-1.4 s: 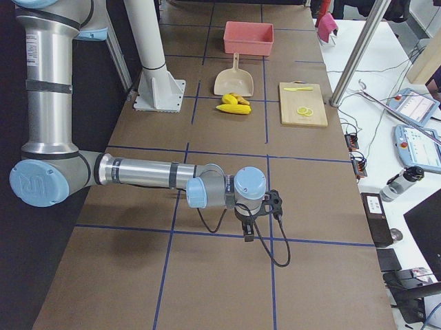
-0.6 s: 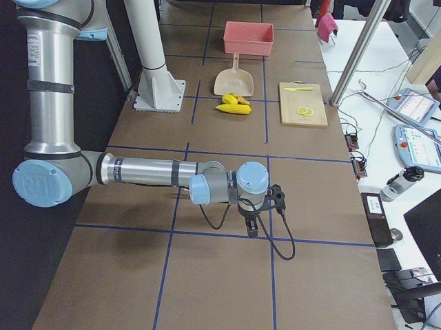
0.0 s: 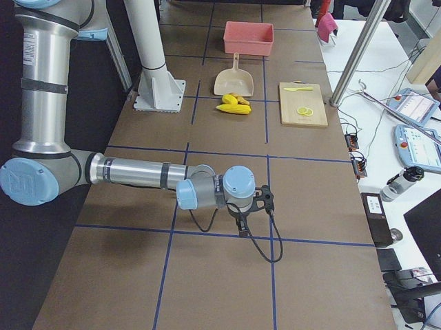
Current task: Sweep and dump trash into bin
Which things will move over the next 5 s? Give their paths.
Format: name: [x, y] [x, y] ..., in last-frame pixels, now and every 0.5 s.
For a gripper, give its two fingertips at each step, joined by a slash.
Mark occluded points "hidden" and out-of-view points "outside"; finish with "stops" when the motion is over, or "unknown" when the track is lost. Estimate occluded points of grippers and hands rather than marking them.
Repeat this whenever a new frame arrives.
beige hand brush with black bristles: hidden hidden hidden [222, 191] [224, 183] [228, 172] [235, 148] [243, 125] [243, 118] [241, 118] [238, 118]
robot's left gripper: outside/[254, 5] [257, 0]/[254, 5] [257, 1]/[254, 5] [257, 1]/[254, 6] [259, 12]/[253, 16] [260, 28]/[250, 31] [245, 52]/[232, 52] [249, 58]/[235, 58] [249, 64]/[235, 63] [245, 68]/[232, 67] [243, 68]/[237, 68]
robot's right gripper: [237, 206]/[241, 229] [221, 183]/[219, 205] [213, 178]/[209, 197] [206, 180]/[203, 198] [201, 184]/[199, 195] [208, 166]/[208, 171] [220, 143]/[220, 148] [225, 119]/[226, 124] [223, 113]/[223, 117] [222, 114]/[222, 118] [217, 115]/[217, 119]

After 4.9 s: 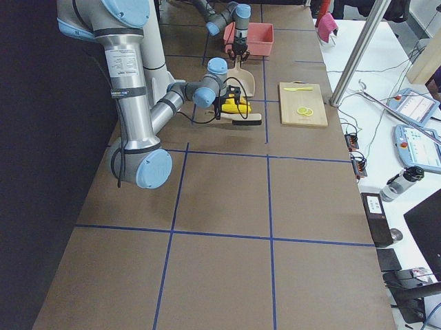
beige hand brush with black bristles: [238, 118] [233, 117] [229, 116] [224, 116] [223, 113] [224, 109] [225, 106] [233, 102] [241, 104] [239, 124] [235, 147]
beige dustpan: [236, 80] [239, 80] [242, 81] [245, 81] [243, 87] [240, 93] [237, 98] [238, 98] [248, 86] [256, 63] [263, 39]
yellow corn cob: [234, 109] [234, 108] [234, 108] [234, 108] [234, 105] [235, 101] [237, 98] [239, 98] [248, 88] [255, 65] [262, 40]
yellow lemon-like toy food: [229, 100] [230, 100] [230, 100] [230, 100] [229, 98] [229, 97] [228, 95] [232, 94] [239, 86] [246, 64] [253, 38]
tan ginger root: [240, 100] [241, 100] [241, 101] [242, 101] [244, 102] [247, 102] [249, 102] [251, 101] [261, 89] [268, 66] [274, 40]
robot's left gripper: [242, 69]/[237, 68] [246, 68]/[241, 68] [248, 68]/[243, 68] [249, 69]/[244, 69] [246, 72]/[241, 72] [239, 80]/[234, 80] [239, 86]/[234, 86] [239, 86]/[234, 87] [245, 77]/[240, 78] [259, 53]/[254, 54] [265, 29]/[260, 30]
robot's right gripper: [219, 115]/[218, 119] [213, 114]/[212, 118] [209, 113]/[209, 117] [206, 110]/[205, 114] [202, 107]/[201, 111] [203, 104]/[202, 108] [204, 101]/[203, 105] [211, 97]/[210, 101] [220, 96]/[219, 100] [217, 119]/[216, 124] [211, 143]/[211, 148]

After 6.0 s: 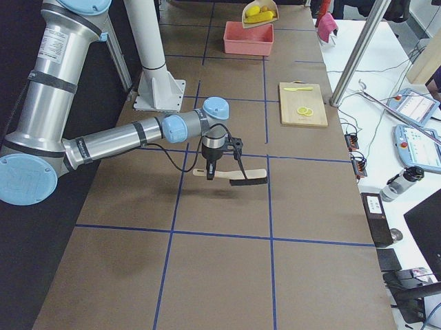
beige dustpan: [260, 12] [260, 8] [260, 7] [259, 10] [252, 28] [246, 46] [240, 64] [233, 74] [231, 79] stops
yellow corn cob: [259, 17] [255, 25] [246, 34] [238, 41] stops
yellow lemon-like toy food: [253, 11] [252, 10] [249, 25] [245, 39] stops
tan ginger root: [267, 10] [263, 13] [257, 26] [253, 39] stops
robot's left gripper: [262, 1]/[258, 2] outside outside outside outside [259, 25]/[254, 25] [246, 49]/[241, 49] [237, 61]/[232, 61] [236, 63]/[231, 63] [238, 66]/[233, 66] [243, 63]/[236, 64]
robot's right gripper: [210, 174]/[210, 179] [211, 174]/[211, 179] [210, 171]/[209, 176] [209, 170]/[209, 175] [209, 171]/[209, 176] [211, 172]/[210, 177] [214, 178]/[214, 184] stops

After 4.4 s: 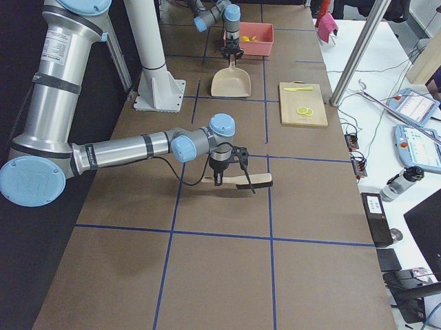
beige hand brush with black bristles: [240, 181] [240, 181] [240, 180] [238, 183] [233, 190] [228, 195] [223, 196] stops
robot's left gripper: [237, 66]/[232, 66] [241, 65]/[236, 65] [248, 55]/[235, 56] [254, 31]/[240, 34] [257, 13]/[245, 17] [258, 11]/[245, 15] [258, 10]/[245, 15] [259, 9]/[246, 14] [259, 2]/[247, 7] outside/[250, 1] outside/[249, 1]
robot's right gripper: [217, 179]/[218, 185] [218, 179]/[218, 184] [218, 179]/[218, 184] [217, 179]/[218, 184] [211, 186]/[211, 192] [204, 193]/[204, 198] [202, 193]/[202, 199] [201, 189]/[200, 199] [214, 179]/[212, 199] [219, 190]/[215, 213] [226, 200]/[222, 224]

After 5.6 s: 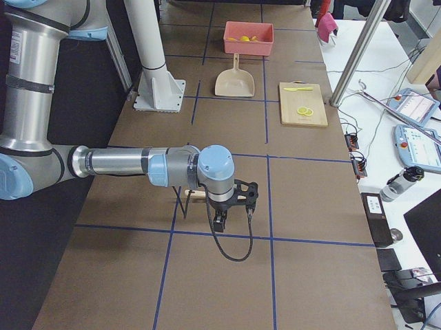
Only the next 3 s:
robot's right gripper: [227, 202]/[223, 227] [228, 201]/[223, 226] [231, 200]/[227, 224] [233, 198]/[229, 223] [235, 196]/[232, 221] stops

